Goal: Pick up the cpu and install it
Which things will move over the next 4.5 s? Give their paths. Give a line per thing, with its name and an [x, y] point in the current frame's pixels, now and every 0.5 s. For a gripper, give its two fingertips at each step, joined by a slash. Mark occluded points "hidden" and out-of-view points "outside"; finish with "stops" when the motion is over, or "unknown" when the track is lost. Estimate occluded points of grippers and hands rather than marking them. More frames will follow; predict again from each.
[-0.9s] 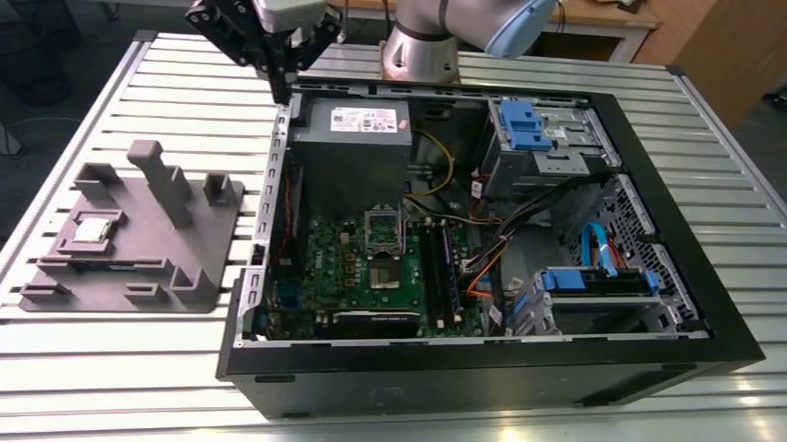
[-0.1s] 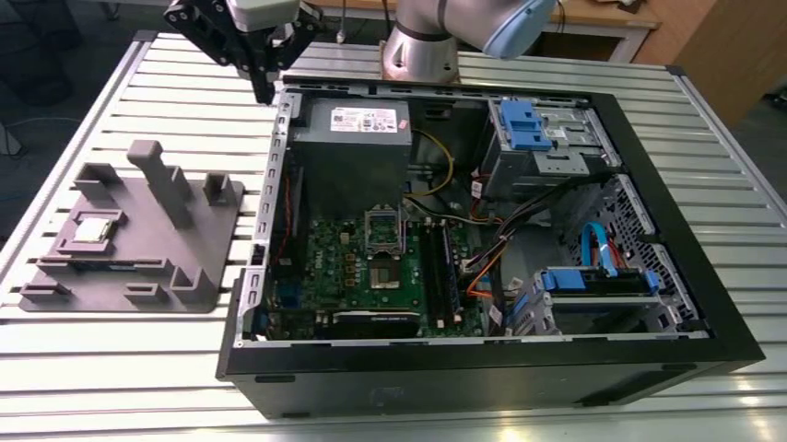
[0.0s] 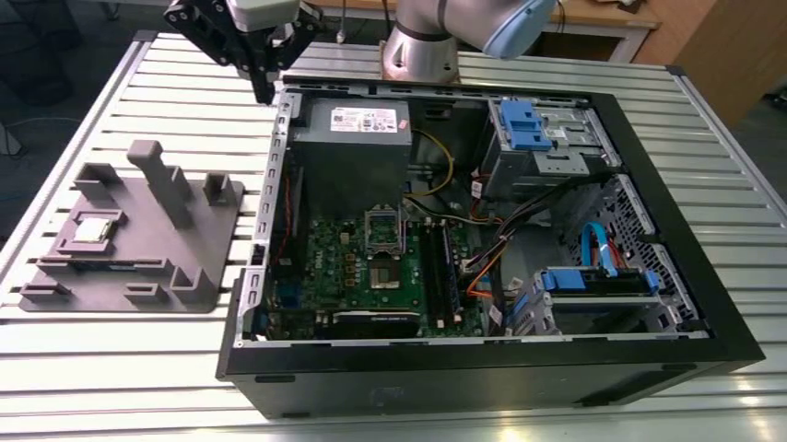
gripper: [268, 111]/[268, 111] [261, 111]/[260, 111] [253, 111]/[253, 111] [247, 111]/[246, 111] [240, 111]/[239, 111] [231, 111]/[230, 111] [221, 111]/[220, 111] [212, 111]/[212, 111] [204, 112]/[203, 112] [195, 112]/[194, 112]

